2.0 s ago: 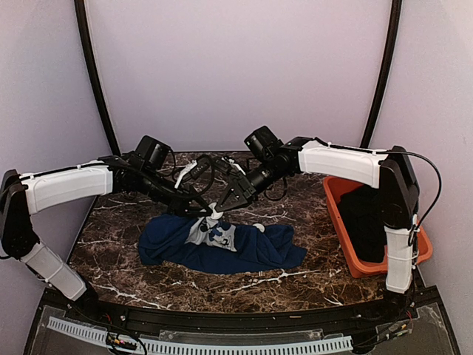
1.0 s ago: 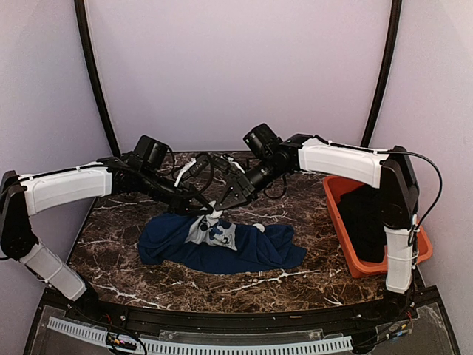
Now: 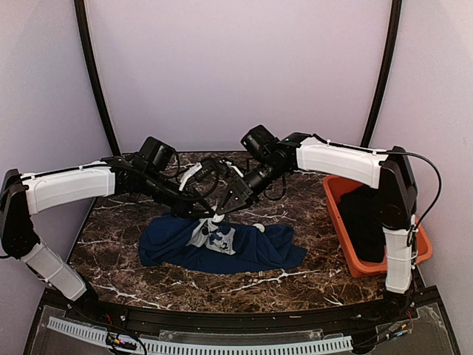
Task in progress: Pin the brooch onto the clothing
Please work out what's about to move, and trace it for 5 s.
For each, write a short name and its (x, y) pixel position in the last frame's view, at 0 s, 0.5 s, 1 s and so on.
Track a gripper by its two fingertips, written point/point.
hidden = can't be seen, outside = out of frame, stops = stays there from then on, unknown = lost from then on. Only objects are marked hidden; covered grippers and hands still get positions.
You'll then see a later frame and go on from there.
navy printed T-shirt: (217, 246) (217, 246) (217, 246) (217, 245) (217, 245) (217, 245) (217, 245) (217, 245) (216, 244) (212, 240) (204, 235)
round dark-patterned brooch: (218, 217) (218, 218) (217, 214) (218, 228) (219, 243) (221, 250) (221, 251) (221, 251) (217, 240) (206, 222) (191, 212)
round white brooch: (258, 228) (258, 228) (258, 228) (258, 228) (258, 228) (258, 228) (258, 228) (258, 228) (258, 228) (254, 225) (240, 218)
robot's left gripper: (213, 213)/(214, 215) (212, 214)/(213, 216) (212, 213)/(214, 219) (201, 195)/(204, 202) (186, 193)/(192, 198) (184, 201)/(191, 205) (186, 219)/(193, 224) (189, 227)/(197, 231) (192, 234)/(193, 235) (174, 190)/(175, 190) (154, 181)/(154, 181)
robot's right gripper: (217, 213)/(217, 213) (218, 214)/(218, 214) (218, 209)/(219, 209) (220, 204)/(220, 204) (218, 213)/(221, 212) (227, 205)/(233, 202) (255, 220)/(266, 217) (263, 233)/(275, 230) (270, 232)/(270, 232) (277, 193)/(277, 193) (282, 193)/(290, 192)

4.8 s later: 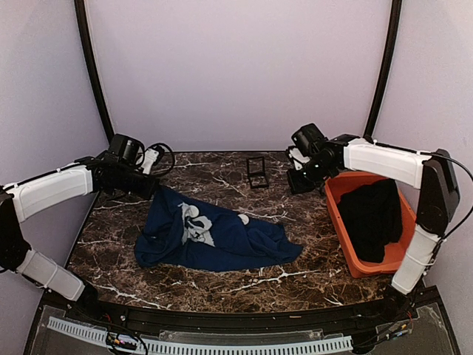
navy printed T-shirt: (206, 236) (200, 232) (198, 231) (198, 231) (206, 226) (207, 205) (215, 198) (237, 193) (233, 188) (235, 231) (233, 227)
round dark-patterned brooch: (193, 212) (186, 213) (184, 213) (184, 214) (190, 209) (174, 198) (174, 196) (184, 201) (164, 200) (187, 226) (186, 220)
round white brooch: (243, 219) (235, 215) (232, 214) (232, 214) (238, 204) (220, 229) (229, 231) (265, 215) (263, 215) (260, 244) (257, 235)
robot's left gripper: (157, 186)/(158, 187) (156, 183)/(156, 184) (158, 184)/(159, 184) (161, 185)/(161, 185) (160, 184)/(160, 184) (147, 155)/(147, 155) (153, 157)/(154, 157) (156, 162)/(157, 163) (136, 143)/(137, 144) (175, 198)/(176, 198) (171, 179)/(172, 180)
robot's right gripper: (292, 190)/(292, 189) (258, 207)/(270, 204) (238, 211)/(250, 208) (250, 221)/(260, 217) (260, 213)/(261, 213) (270, 168)/(270, 168) (280, 161)/(281, 161) (298, 129)/(298, 129) (313, 112)/(313, 112) (287, 171)/(287, 171) (277, 164)/(278, 163)

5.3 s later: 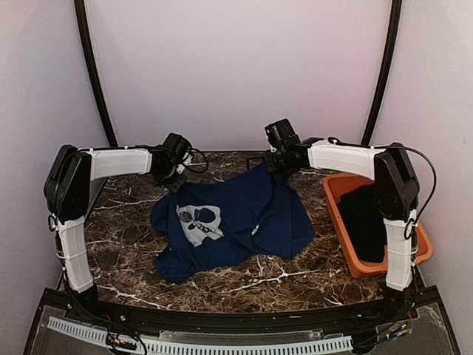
round white brooch: (255, 229) (255, 229) (255, 229) (255, 229) (256, 227) (264, 218) (271, 209) (268, 211) hidden hidden hidden
robot's left gripper: (168, 177)/(175, 183) (143, 162)/(170, 173) (159, 222)/(182, 237) (169, 251)/(187, 269) (176, 262)/(179, 264) (170, 242)/(170, 242) (160, 229)/(161, 230) (153, 221)/(154, 222) (154, 214)/(155, 215) (155, 212)/(155, 213) (149, 204)/(149, 205)
robot's right gripper: (271, 160)/(280, 157) (283, 167)/(298, 165) (271, 221)/(284, 214) (276, 244)/(289, 236) (285, 249)/(290, 246) (294, 224)/(295, 224) (317, 208)/(319, 206) (302, 211)/(311, 203) (283, 256)/(287, 244) (278, 247)/(278, 246) (289, 232)/(289, 232)

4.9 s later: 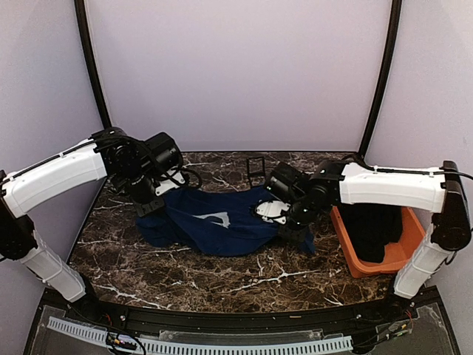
navy printed T-shirt: (224, 220) (225, 230) (226, 240) (226, 240) (226, 239) (225, 237) (223, 233) (224, 231) (232, 218) stops
round dark-patterned brooch: hidden hidden (186, 231) (186, 231) (186, 230) (184, 226) (181, 220) (182, 220) (189, 213) (189, 213) hidden
round white brooch: hidden hidden hidden (271, 231) (271, 230) (268, 228) (264, 226) (265, 224) (268, 209) stops
robot's left gripper: (151, 204)/(152, 205) (143, 212)/(144, 217) (135, 199)/(143, 217) (158, 196)/(173, 212) (175, 204)/(183, 211) (175, 201)/(176, 202) (176, 198)/(177, 199) (176, 199)/(177, 200) (172, 194)/(177, 197) (165, 168)/(184, 181) (181, 216)/(194, 237)
robot's right gripper: (284, 233)/(285, 233) (297, 253)/(298, 248) (294, 249)/(299, 232) (279, 209)/(291, 198) (283, 208)/(284, 207) (285, 193)/(286, 192) (279, 194)/(293, 186) (284, 192)/(285, 192) (291, 171)/(296, 169) (273, 175)/(286, 165) (280, 219)/(291, 209)

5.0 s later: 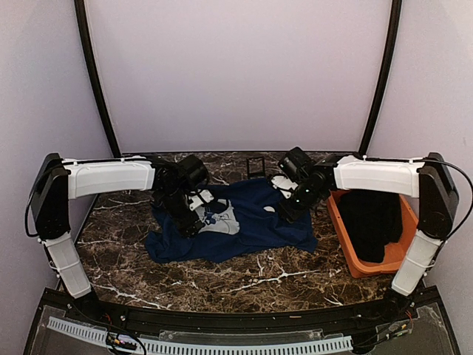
navy printed T-shirt: (232, 219) (232, 219) (232, 219) (233, 222) (234, 227) stops
round white brooch: (269, 209) (269, 209) (270, 209) (271, 215) (272, 224) (273, 229) (273, 229) (273, 229) (273, 229) (273, 229) (268, 227)
robot's left gripper: (181, 215)/(195, 235) (184, 230)/(194, 248) (186, 243)/(186, 244) (169, 237)/(170, 238) (160, 243)/(162, 249) (165, 214)/(174, 230) (190, 224)/(199, 240) (192, 232)/(198, 242) (189, 222)/(197, 234) (188, 235)/(192, 240) (180, 249)/(181, 250)
robot's right gripper: (280, 218)/(292, 208) (277, 233)/(288, 223) (283, 232)/(284, 232) (285, 242)/(285, 242) (282, 259)/(288, 250) (287, 219)/(296, 212) (289, 220)/(299, 213) (289, 220)/(299, 214) (289, 220)/(299, 213) (289, 220)/(299, 213) (291, 215)/(301, 209)

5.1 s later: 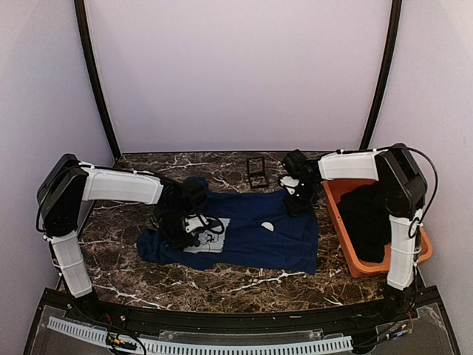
round white brooch: (268, 226) (264, 225) (265, 225) (264, 224) (263, 225) (263, 226) (263, 226) (263, 226) (262, 226) (261, 229) (259, 232)
robot's left gripper: (179, 249)/(179, 250) (177, 250)/(178, 251) (182, 223)/(199, 244) (191, 226)/(207, 247) (189, 229)/(205, 250) (190, 229)/(206, 250) (189, 232)/(205, 253) (189, 234)/(205, 255) stops
robot's right gripper: (291, 214)/(301, 208) (293, 210)/(303, 205) (278, 199)/(289, 193) (266, 225)/(275, 220) (262, 228)/(268, 224) (261, 221)/(263, 219) (261, 223)/(265, 220) (262, 227)/(266, 224) (263, 225)/(268, 223) (262, 229)/(263, 228) (262, 230)/(262, 230)

